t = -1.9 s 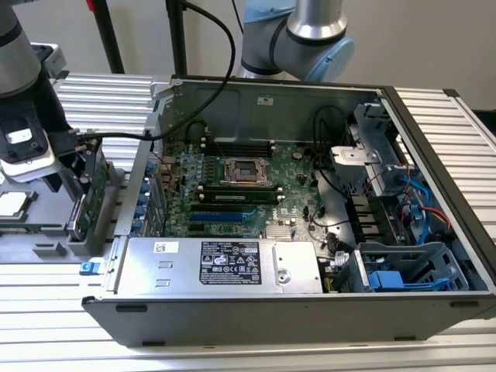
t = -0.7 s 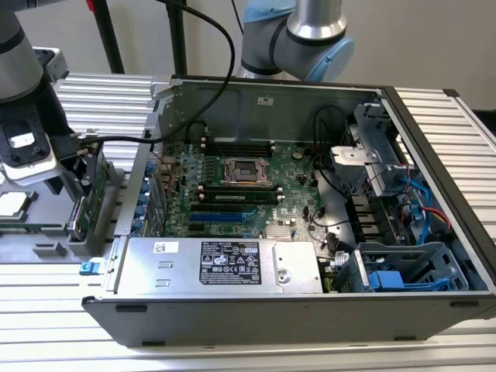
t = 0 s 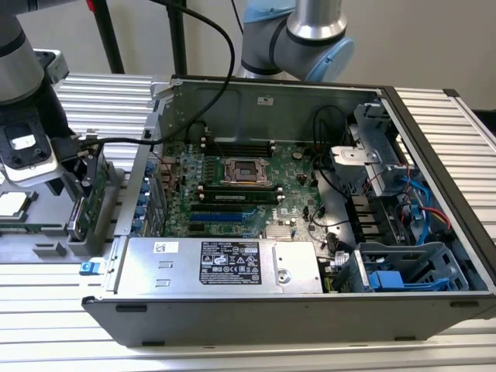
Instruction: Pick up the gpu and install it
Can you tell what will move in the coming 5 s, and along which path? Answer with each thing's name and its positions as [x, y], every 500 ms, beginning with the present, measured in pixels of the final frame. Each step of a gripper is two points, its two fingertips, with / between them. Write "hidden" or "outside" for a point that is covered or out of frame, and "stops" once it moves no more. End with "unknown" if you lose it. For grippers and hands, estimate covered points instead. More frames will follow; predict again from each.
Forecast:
black two-finger gripper: [58, 195]/[88, 195] [59, 196]/[88, 196] [59, 197]/[89, 197] [60, 198]/[89, 198] [60, 199]/[90, 200] [61, 200]/[91, 201] [62, 201]/[91, 201] [63, 201]/[92, 202] stops

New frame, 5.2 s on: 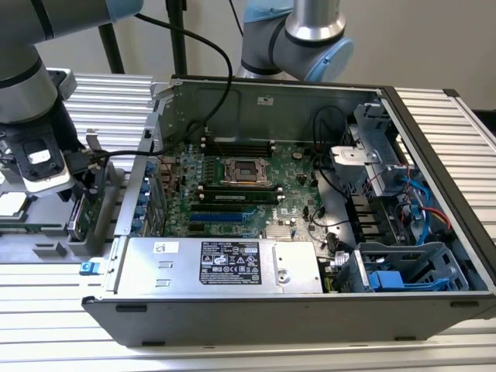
black two-finger gripper: [67, 201]/[95, 202] [68, 201]/[96, 202] [68, 202]/[97, 202] [69, 203]/[98, 203] [71, 203]/[98, 203] [72, 203]/[96, 203] [73, 204]/[95, 203] [77, 203]/[93, 203] [82, 203]/[91, 203] stops

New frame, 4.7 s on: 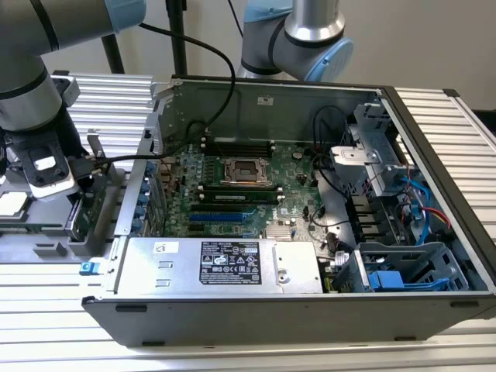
green graphics card: [89, 196] [89, 196] [88, 195] [88, 193] [87, 193] [87, 192] [87, 192] [87, 192] [87, 192] [85, 190] [84, 187]
black two-finger gripper: [83, 203]/[90, 203] [82, 203]/[89, 203] [82, 202]/[89, 202] [81, 200]/[88, 200] [80, 199]/[87, 200] [80, 198]/[87, 199] [80, 198]/[87, 199] [80, 198]/[87, 199] [80, 198]/[87, 199] [78, 195]/[85, 196] [77, 193]/[84, 194]

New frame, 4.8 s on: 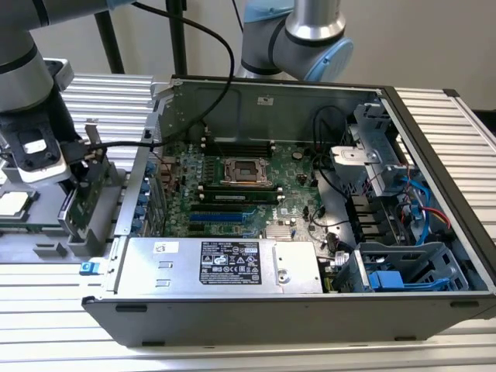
green graphics card: [84, 188] [83, 186] [82, 184] [81, 182] [80, 180] [78, 177] [77, 174] [76, 171] [74, 168] [73, 165] [71, 163]
black two-finger gripper: [77, 194]/[84, 195] [76, 192]/[83, 192] [75, 189]/[82, 190] [74, 187]/[81, 188] [73, 185]/[80, 186] [71, 182]/[78, 183] [70, 180]/[77, 180] [69, 177]/[76, 177] [67, 174]/[74, 174] [66, 170]/[73, 171] [64, 167]/[71, 168]

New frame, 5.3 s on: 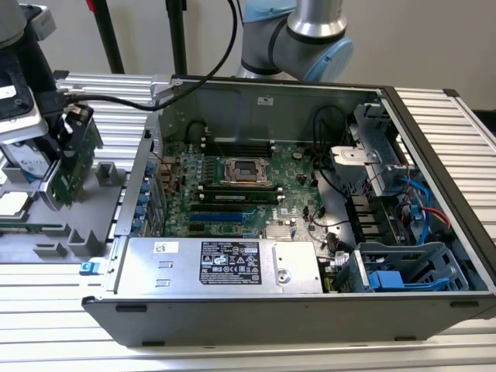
green graphics card: [71, 161] [69, 158] [69, 157] [68, 156] [68, 155] [67, 154] [66, 152] [65, 149] [63, 146] [61, 143] [60, 140]
black two-finger gripper: [63, 166]/[71, 167] [62, 163]/[69, 164] [61, 161]/[69, 162] [60, 160]/[68, 161] [60, 160]/[68, 161] [59, 158]/[67, 159] [58, 156]/[65, 157] [56, 154]/[65, 155] [54, 151]/[63, 152] [53, 148]/[61, 149] [51, 145]/[60, 146]

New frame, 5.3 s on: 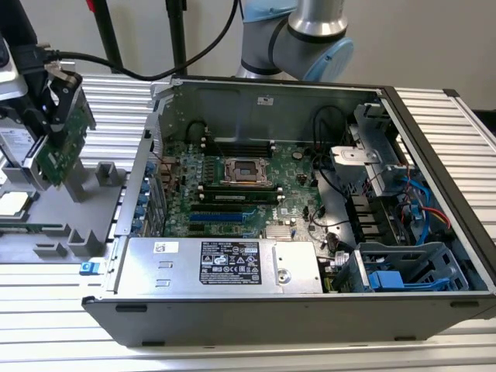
green graphics card: [59, 139] [58, 136] [57, 134] [57, 134] [56, 133] [55, 130] [53, 127] [51, 123] [50, 120] [48, 117] [47, 115]
black two-finger gripper: [50, 143]/[59, 144] [49, 141]/[58, 141] [48, 138]/[57, 139] [48, 137]/[57, 138] [47, 136]/[56, 137] [46, 133]/[54, 134] [44, 130]/[52, 131] [42, 126]/[50, 127] [40, 123]/[49, 124] [38, 120]/[48, 121] [37, 117]/[46, 118]

